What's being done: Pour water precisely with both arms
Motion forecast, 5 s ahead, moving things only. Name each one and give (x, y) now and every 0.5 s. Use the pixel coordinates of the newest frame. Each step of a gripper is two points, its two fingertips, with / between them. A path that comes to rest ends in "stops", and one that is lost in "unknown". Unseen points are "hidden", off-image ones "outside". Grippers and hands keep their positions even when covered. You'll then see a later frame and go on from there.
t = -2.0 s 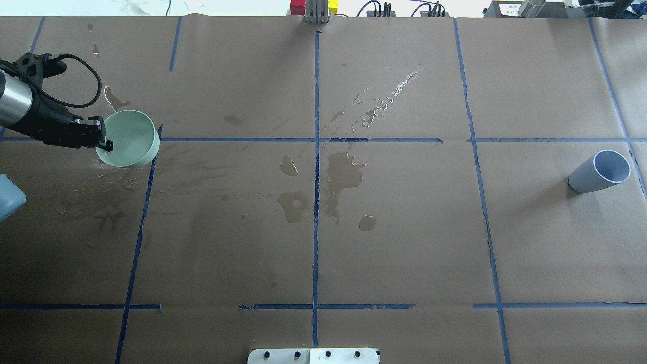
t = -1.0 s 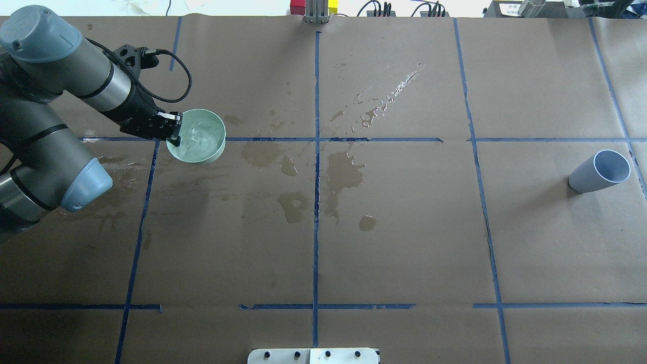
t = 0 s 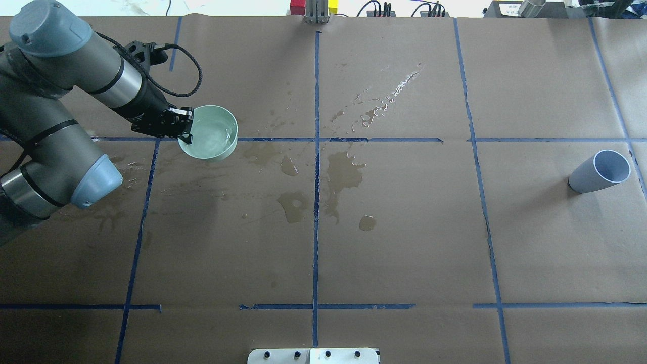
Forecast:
pale green bowl: (208, 132) (254, 146) (293, 165) (311, 183) (313, 190) stops
robot's left gripper: (187, 140)/(188, 140) (228, 152)/(229, 152) (272, 176)/(274, 176) (285, 192)/(287, 192) (289, 199)/(290, 198) (282, 201)/(295, 198) (265, 189)/(297, 183) (217, 166)/(256, 162) (187, 159)/(228, 158) stops
robot's right gripper: outside outside outside outside outside outside outside outside outside (621, 180)/outside (607, 193)/(640, 189)

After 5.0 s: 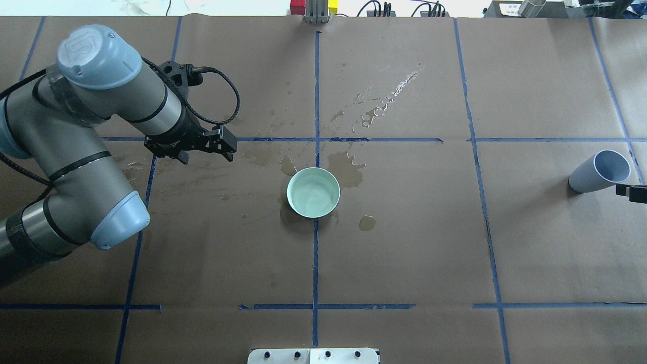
tall blue cup: (600, 171) (600, 171) (600, 171) (600, 171) (600, 171) (599, 169) (598, 167) (595, 164) (575, 151) (552, 139) (459, 126)
robot's right gripper: (606, 194)/(638, 189) (592, 195)/(625, 191) (579, 195)/(613, 190) (569, 191)/(604, 186) (567, 184)/(602, 179) (561, 180)/(597, 176) (562, 178)/(595, 174) (560, 173)/(589, 168) (540, 162)/(568, 155) (499, 144)/(530, 136) (430, 129)/(462, 120)

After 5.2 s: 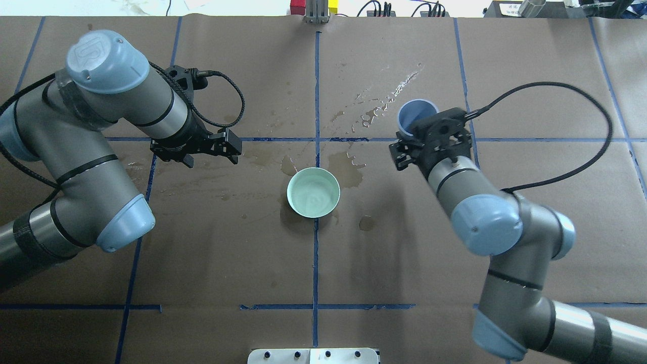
tall blue cup: (417, 120) (383, 137) (350, 154) (362, 157) (361, 154) (361, 152) (360, 152) (358, 153) (357, 153) stops
robot's right gripper: (397, 138)/(430, 128) (357, 164)/(388, 149) (347, 167)/(372, 150) (353, 167)/(370, 146) (354, 166)/(366, 142) (356, 164)/(364, 140) (356, 164)/(361, 140) (356, 165)/(359, 141) (355, 166)/(356, 141) stops

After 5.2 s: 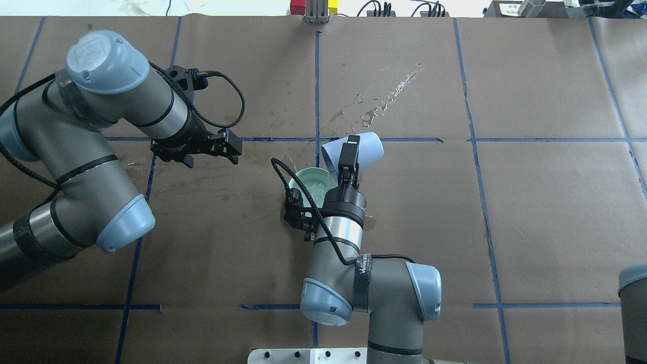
tall blue cup: (352, 153) (348, 149) (354, 142) (379, 129) (405, 116) (471, 124) (521, 144) (563, 164) (571, 166) stops
robot's right gripper: (351, 166)/(352, 141) (347, 162)/(351, 136) (340, 157)/(356, 131) (353, 146)/(384, 127) (387, 137)/(423, 126) (445, 140)/(481, 134) (499, 160)/(531, 155) (530, 172)/(560, 168) (542, 174)/(571, 171) stops

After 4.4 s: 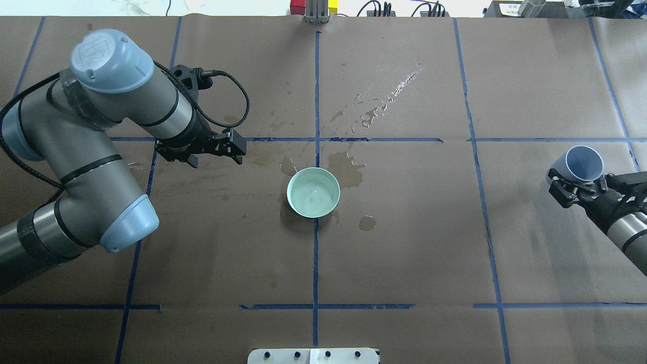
robot's left gripper: (197, 163)/(238, 161) (197, 163)/(238, 161) (197, 163)/(237, 161) (197, 163)/(238, 160) (200, 168)/(241, 164) (212, 176)/(253, 171) (224, 179)/(265, 174) (238, 184)/(279, 178) (258, 198)/(295, 191) (272, 204)/(304, 197) (286, 203)/(294, 201)
robot's right gripper: (543, 175)/(571, 171) (539, 177)/(572, 173) (539, 176)/(572, 172) (558, 178)/(591, 174) (579, 169)/(612, 165) (632, 132)/outside outside outside outside stops

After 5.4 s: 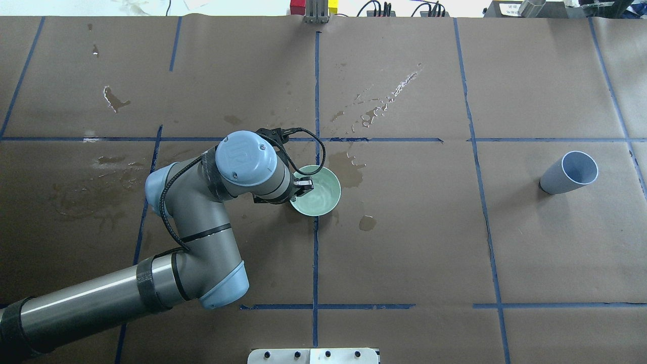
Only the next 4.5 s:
pale green bowl: (314, 190) (300, 174) (218, 155) (133, 147) (66, 154) (43, 160) (41, 161) (39, 162) (53, 171) (59, 177)
robot's left gripper: (288, 197)/(289, 197) (265, 179)/(267, 179) (197, 158)/(199, 157) (109, 148)/(110, 148) (37, 153)/(38, 153) (12, 164)/(13, 164) (12, 165)/(13, 165) (19, 164)/(20, 164) (29, 172)/(30, 172) (37, 179)/(38, 179)

